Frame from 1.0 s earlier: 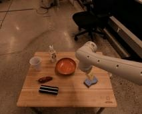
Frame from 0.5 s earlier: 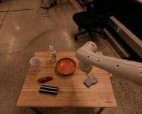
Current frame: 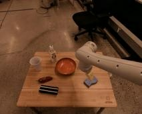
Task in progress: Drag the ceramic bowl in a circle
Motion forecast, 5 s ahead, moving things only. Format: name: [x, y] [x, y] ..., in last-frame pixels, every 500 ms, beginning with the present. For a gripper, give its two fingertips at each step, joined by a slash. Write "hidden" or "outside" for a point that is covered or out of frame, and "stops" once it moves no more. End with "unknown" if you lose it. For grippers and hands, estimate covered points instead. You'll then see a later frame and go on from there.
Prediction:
orange ceramic bowl: [66, 66] [66, 66] [66, 66] [66, 66] [66, 66] [66, 66] [67, 66] [74, 63] [81, 62] [82, 69] [74, 78]
robot's right gripper: [89, 78]/[76, 69] [89, 78]/[76, 69] [89, 78]/[76, 69] [84, 77]/[72, 68] [77, 75]/[67, 66] [76, 76]/[67, 67] [74, 75]/[70, 71] [77, 69]/[77, 68] [86, 67]/[85, 66] [89, 73]/[88, 72] [81, 83]/[80, 82]

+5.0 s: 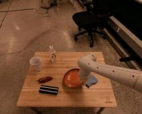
orange ceramic bowl: [74, 78] [63, 78] [60, 71] [64, 64] [72, 61] [80, 62] [82, 69] [72, 76] [64, 76] [62, 70] [64, 65]
robot's right gripper: [81, 83]/[80, 82] [70, 82]/[69, 82] [67, 74]/[66, 73] [71, 67]/[70, 67] [79, 64]/[78, 64] [86, 66]/[86, 66] [89, 73]/[88, 73] [80, 81]/[80, 81] [71, 80]/[70, 80] [70, 72]/[69, 72] [72, 67]/[71, 66]

